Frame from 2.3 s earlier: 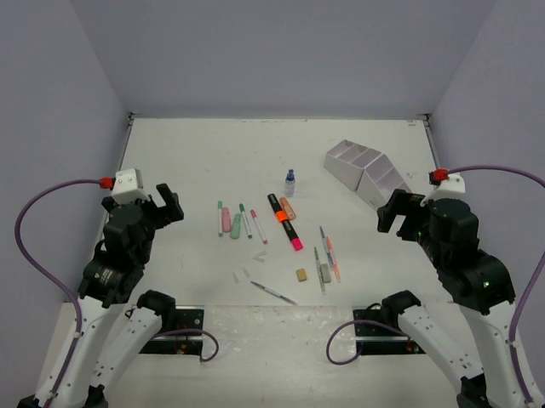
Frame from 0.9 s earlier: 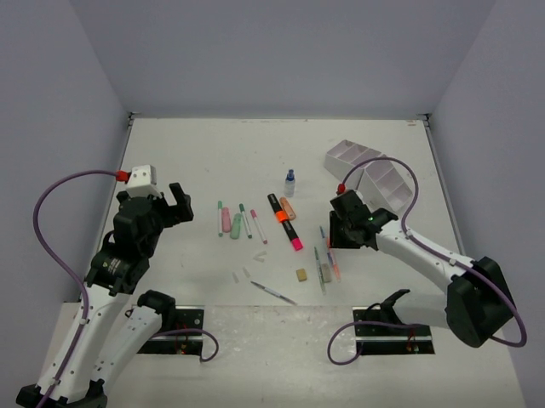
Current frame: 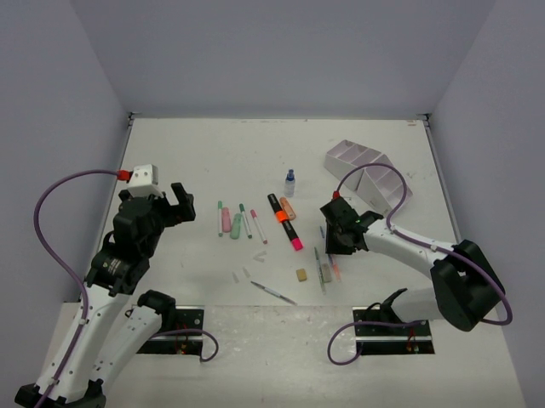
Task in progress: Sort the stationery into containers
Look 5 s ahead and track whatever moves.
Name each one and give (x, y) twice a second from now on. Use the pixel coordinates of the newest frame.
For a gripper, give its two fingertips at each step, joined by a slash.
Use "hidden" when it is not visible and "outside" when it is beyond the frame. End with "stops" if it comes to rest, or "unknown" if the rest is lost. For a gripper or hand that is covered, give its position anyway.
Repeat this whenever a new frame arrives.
orange pen: (334, 259) (334, 259) (335, 259) (335, 259) (336, 259) (337, 257) (342, 247) (340, 235) (342, 231) (342, 231) (337, 233)
robot's left gripper: (159, 199)/(192, 196) (160, 199)/(193, 196) (162, 199)/(195, 197) (163, 199)/(195, 197) (163, 199)/(196, 197) (163, 199)/(196, 197) (171, 203)/(203, 198) (214, 241)/(243, 235) (228, 271)/(239, 269) (227, 274)/(235, 272) (233, 274)/(233, 274)
robot's right gripper: (329, 251)/(335, 251) (329, 252)/(335, 253) (328, 252)/(335, 253) (331, 249)/(338, 250) (334, 251)/(340, 252) (335, 253)/(338, 254) (341, 242)/(343, 242) (339, 229)/(342, 229) stops

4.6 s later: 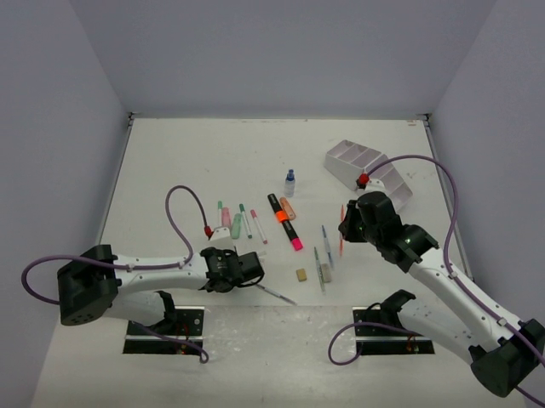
orange pen: (341, 231) (336, 233) (300, 253) (301, 247) (302, 243) (303, 241) (305, 240) (306, 239) (308, 238) (307, 233) (306, 229)
clear pen cap: hidden hidden (259, 215) (285, 200) (299, 197) (302, 200) (304, 201) stops
robot's left gripper: (227, 275)/(235, 273) (232, 274)/(232, 274) (261, 205)/(262, 205) (290, 192)/(290, 192) (298, 195)/(298, 195) (300, 197)/(300, 197) (304, 200)/(304, 200) (304, 200)/(305, 200) (307, 203)/(307, 203) (309, 203)/(309, 203) (311, 209)/(312, 210)
robot's right gripper: (340, 227)/(343, 227) (333, 230)/(335, 230) (296, 249)/(296, 248) (299, 244)/(300, 242) (300, 238)/(301, 237) (301, 236)/(302, 235) (303, 236)/(304, 235) (303, 237)/(304, 236) (307, 233)/(307, 232) (305, 227)/(306, 226) (306, 223)/(306, 222)

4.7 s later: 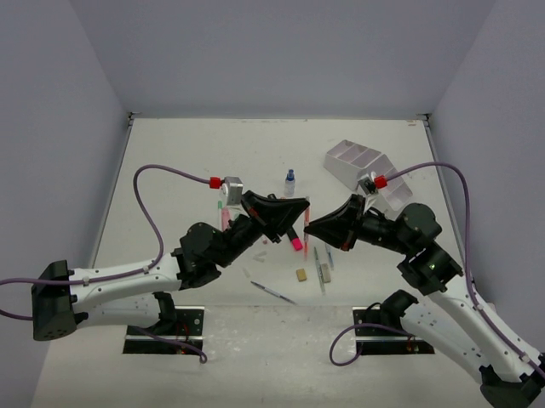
orange pen: (307, 230) (305, 228) (305, 229) (305, 231) (303, 230) (301, 226) (292, 222) (318, 187) hidden hidden (358, 165)
robot's left gripper: (308, 202)/(309, 202) (312, 209)/(313, 210) (310, 209)/(313, 213) (301, 195)/(312, 206) (312, 203)/(312, 203) (305, 200)/(305, 200) (303, 195)/(303, 195) (281, 174)/(318, 186) (241, 187)/(277, 188) (234, 214)/(266, 216) (229, 215)/(261, 217)
robot's right gripper: (306, 226)/(306, 224) (305, 224)/(306, 221) (295, 226)/(296, 225) (296, 231)/(296, 230) (295, 231)/(295, 230) (293, 221)/(293, 220) (286, 219)/(286, 218) (296, 190)/(297, 190) (373, 133)/(374, 133) (371, 144)/(373, 144) (363, 152)/(379, 156)

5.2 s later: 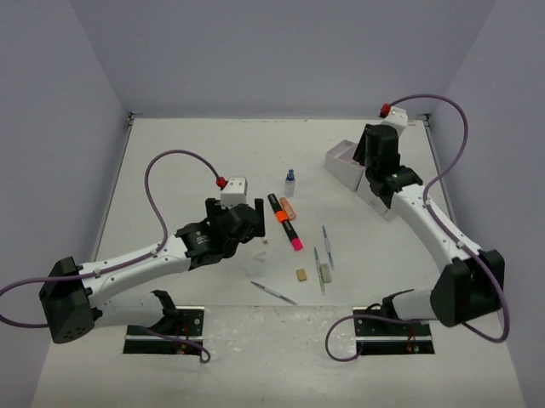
blue pen: (328, 247) (328, 247) (328, 247) (329, 243) (337, 218) (341, 224) (341, 224) (325, 228) (283, 249) (276, 239) (275, 237)
clear pen cap: (246, 272) (246, 272) (246, 272) (246, 272) (246, 272) hidden hidden hidden (261, 201) (269, 198) (270, 200)
robot's left gripper: (227, 216)/(258, 217) (213, 211)/(246, 209) (216, 213)/(248, 212) (216, 219)/(248, 218) (231, 250)/(252, 247) (237, 268)/(250, 266) (243, 269)/(247, 268) (245, 254)/(245, 254) (261, 199)/(262, 199) (268, 196)/(269, 196) (270, 197)/(270, 197)
robot's right gripper: (362, 146)/(373, 150) (327, 224)/(334, 223) (324, 240)/(329, 239) (327, 241)/(328, 241) (338, 214)/(339, 214) (342, 219)/(343, 219) (341, 220)/(342, 220) (321, 224)/(322, 224) (281, 243)/(281, 243) (273, 233)/(273, 233) (273, 230)/(273, 229)

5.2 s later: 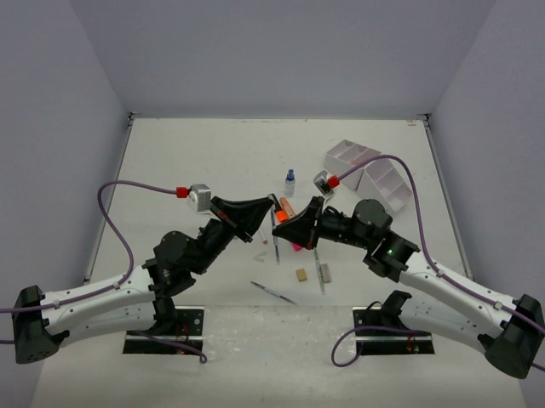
blue pen: (275, 235) (275, 237) (276, 236) (277, 230) (277, 224) (273, 220) (270, 219) (272, 219) (273, 219) (272, 209) (275, 209)
clear pen cap: (271, 201) (269, 201) (271, 201) (274, 201) (274, 198) (270, 195) (267, 194) (268, 193) (268, 193) (262, 183) (267, 183)
robot's left gripper: (271, 198)/(271, 199) (268, 198)/(269, 199) (269, 198)/(270, 199) (272, 200)/(273, 201) (278, 206)/(280, 207) (273, 205)/(273, 205) (266, 190)/(284, 202) (265, 186)/(276, 193) (277, 194)/(277, 194) (275, 185)/(275, 185) (279, 187)/(280, 187)
robot's right gripper: (273, 230)/(273, 229) (273, 231)/(273, 230) (274, 231)/(274, 231) (275, 226)/(275, 225) (276, 217)/(277, 216) (264, 227)/(266, 222) (262, 229)/(263, 228) (264, 232)/(264, 231) (265, 230)/(266, 229) (266, 215)/(267, 214) (271, 216)/(272, 215)

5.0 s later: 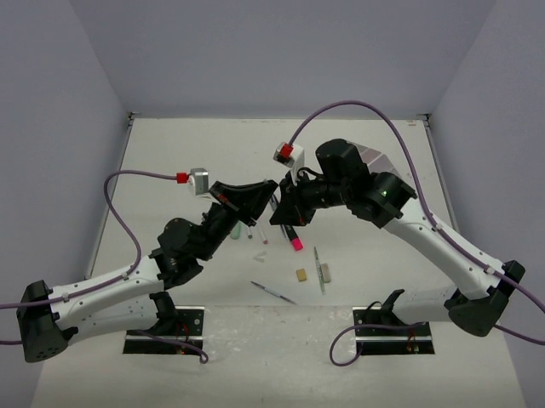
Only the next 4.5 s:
blue pen: (276, 209) (267, 201) (304, 162) (356, 140) hidden hidden (364, 161) stops
clear pen cap: (267, 184) (270, 177) (312, 143) hidden hidden hidden (370, 149) stops
robot's left gripper: (279, 187)/(280, 187) (266, 179)/(277, 183) (204, 154)/(236, 150) (226, 198)/(258, 200) (227, 209)/(259, 211) (226, 213)/(257, 216) (209, 221)/(241, 215) (207, 230)/(239, 225) stops
robot's right gripper: (271, 216)/(272, 215) (258, 210)/(259, 209) (295, 167)/(296, 166) (370, 138)/(371, 138) (365, 152)/(368, 153) (365, 151)/(374, 154) (312, 208)/(324, 207) (314, 254)/(319, 253) (313, 257)/(318, 256) (313, 264)/(316, 263)

